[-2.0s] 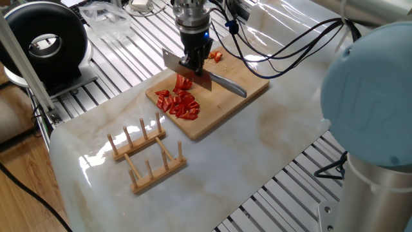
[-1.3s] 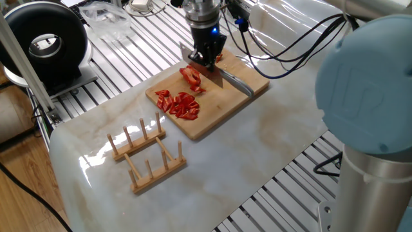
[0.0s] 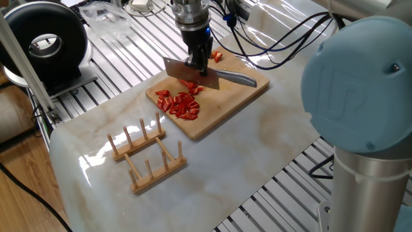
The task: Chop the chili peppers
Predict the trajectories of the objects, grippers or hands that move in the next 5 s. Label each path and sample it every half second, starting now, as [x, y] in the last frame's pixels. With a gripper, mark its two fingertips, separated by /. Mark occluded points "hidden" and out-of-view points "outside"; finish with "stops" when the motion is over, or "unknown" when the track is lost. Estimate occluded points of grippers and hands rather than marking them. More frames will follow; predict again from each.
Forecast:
steel cleaver: [203, 75] [208, 73] [218, 73] [219, 71] [210, 70] [210, 68] [208, 67] [204, 67] [200, 66] [198, 66] [195, 67]
large red chili pepper: [189, 82] [192, 79] [201, 74] [203, 73] [203, 73] [203, 73] [203, 73] [203, 73] [202, 72] stops
red chili slice: [196, 90] [196, 88] [202, 84] [202, 82] [202, 82] [202, 82] [202, 82] [202, 82] [201, 81] [199, 80] [198, 80]
gripper: [204, 76]/[205, 75] [207, 74]/[207, 73] [216, 70]/[216, 70] [216, 70]/[217, 69] [211, 70]/[211, 70] [214, 68]/[214, 68] [211, 67]/[211, 67] [206, 68]/[206, 68] [203, 67]/[203, 67] [200, 67]/[201, 67] [198, 69]/[198, 69]

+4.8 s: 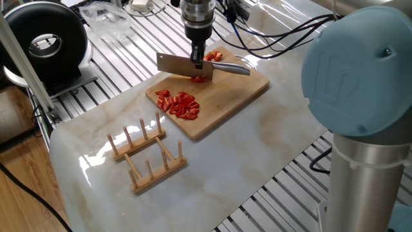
red chili slice: [198, 80] [197, 80] [196, 81] [200, 83] [203, 86] [203, 86] [203, 86] [203, 87] [201, 90] stops
gripper: [199, 68]/[199, 68] [198, 69]/[198, 69] [196, 70]/[196, 70] [197, 72]/[198, 71] [200, 72]/[200, 71] [200, 73]/[200, 73] [203, 68]/[203, 67] [205, 70]/[205, 69] [202, 76]/[203, 76] [198, 74]/[199, 74] [200, 73]/[200, 73]

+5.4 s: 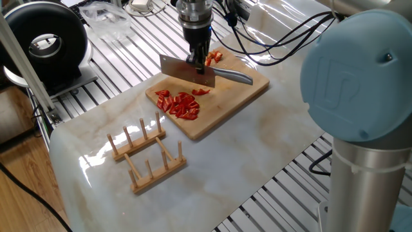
steel cleaver: [198, 72] [196, 76] [195, 75] [193, 75] [197, 68] [202, 60] [208, 53] [212, 52] [215, 55] [217, 57] [218, 62]
large red chili pepper: [202, 68] [202, 68] [202, 68] [202, 68] [201, 69] [201, 69] [201, 69] [201, 70] [202, 71] [202, 72] [203, 79]
gripper: [201, 73]/[201, 73] [199, 77]/[199, 77] [194, 80]/[195, 80] [193, 79]/[193, 79] [198, 70]/[198, 70] [203, 62]/[203, 62] [207, 56]/[207, 56] [213, 50]/[214, 50] [217, 54]/[217, 53] [219, 59]/[219, 58] [220, 63]/[220, 63]

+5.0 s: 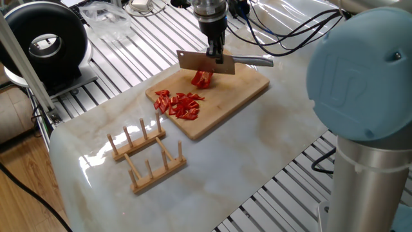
steel cleaver: [218, 62] [208, 62] [204, 62] [200, 62] [197, 62] [198, 62] [203, 62] [205, 64] [205, 65] [204, 66] [202, 65]
gripper: [220, 63]/[220, 63] [211, 63]/[211, 63] [200, 63]/[200, 62] [199, 62]/[199, 62] [200, 65]/[200, 64] [201, 64]/[201, 64] [205, 64]/[205, 63] [208, 65]/[208, 65] [207, 66]/[207, 65] [205, 67]/[206, 67] [204, 67]/[204, 66]

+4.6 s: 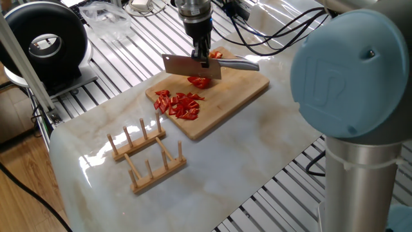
steel cleaver: [203, 66] [202, 65] [203, 63] [204, 62] [200, 61] [195, 61] [195, 61] [196, 63] [195, 64] stops
gripper: [206, 67]/[206, 67] [204, 67]/[204, 66] [208, 64]/[209, 63] [207, 63]/[207, 63] [204, 65]/[204, 65] [200, 63]/[200, 63] [194, 62]/[195, 61] [198, 64]/[198, 63] stops

